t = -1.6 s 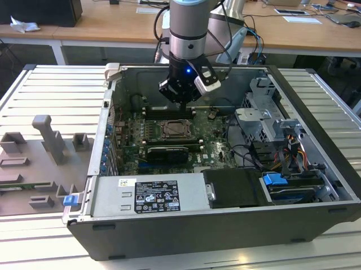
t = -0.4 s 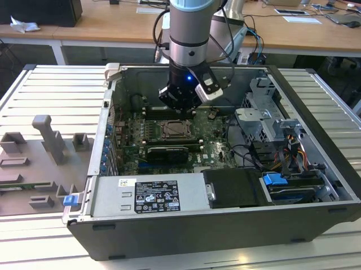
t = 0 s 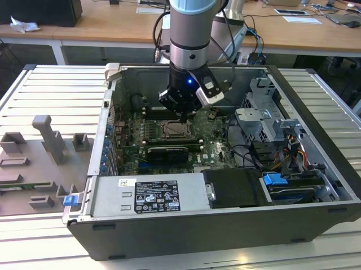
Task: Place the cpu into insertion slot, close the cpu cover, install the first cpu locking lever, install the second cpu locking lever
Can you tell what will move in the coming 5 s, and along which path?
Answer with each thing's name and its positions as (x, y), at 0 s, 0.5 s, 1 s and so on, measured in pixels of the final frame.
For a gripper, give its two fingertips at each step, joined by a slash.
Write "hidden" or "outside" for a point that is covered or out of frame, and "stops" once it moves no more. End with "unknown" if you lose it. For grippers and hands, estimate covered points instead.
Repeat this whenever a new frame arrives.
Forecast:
gripper: (184, 122)/(183, 122) (184, 124)/(184, 124) (184, 125)/(184, 125) (184, 126)/(184, 126) (184, 128)/(184, 128) (184, 131)/(184, 131) (181, 132)/(181, 132) (171, 133)/(171, 133) (169, 136)/(169, 136) (167, 138)/(167, 138) (165, 138)/(165, 138)

